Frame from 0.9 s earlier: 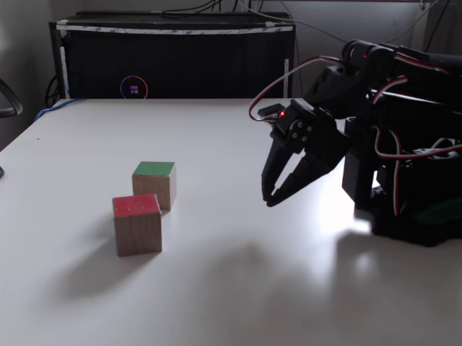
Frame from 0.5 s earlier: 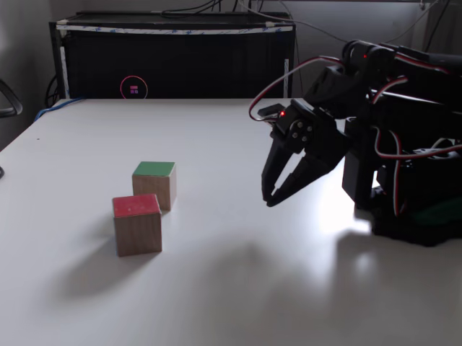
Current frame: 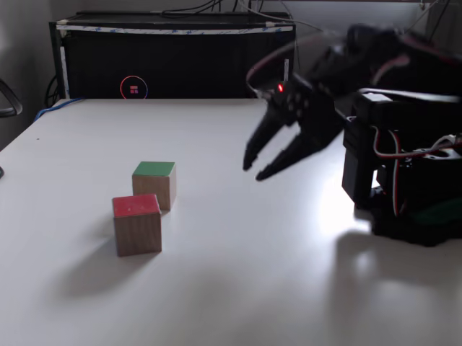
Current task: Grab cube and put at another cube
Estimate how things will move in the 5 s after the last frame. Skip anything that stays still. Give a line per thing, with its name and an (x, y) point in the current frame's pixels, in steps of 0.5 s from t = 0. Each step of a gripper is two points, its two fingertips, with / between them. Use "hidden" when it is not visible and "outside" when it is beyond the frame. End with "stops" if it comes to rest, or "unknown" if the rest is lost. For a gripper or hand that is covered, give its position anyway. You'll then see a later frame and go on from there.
green-topped wooden cube: (154, 186) (154, 186) (154, 186) (153, 186) (152, 186) (147, 172) (141, 170) (137, 173) (135, 174) (136, 180) (140, 185)
gripper: (258, 183)/(250, 177) (213, 147)/(181, 132) (186, 158)/(137, 142) (169, 180)/(121, 169) (169, 191)/(130, 184) (167, 188)/(137, 182) (159, 171)/(124, 161) (161, 184)/(122, 174) (157, 184)/(118, 176) (160, 188)/(120, 180) (165, 188)/(113, 179)

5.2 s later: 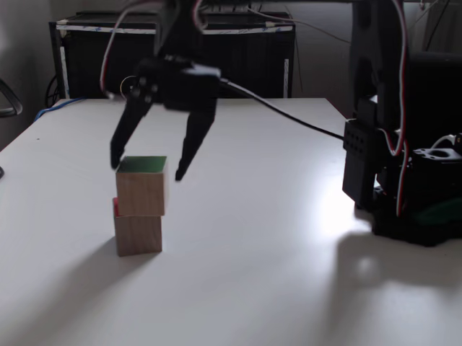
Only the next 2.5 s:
gripper: (173, 183)/(120, 175) (220, 157)/(172, 132) (240, 185)/(215, 160) (254, 204)/(250, 201) (274, 213)/(274, 213) (273, 212)/(273, 212)

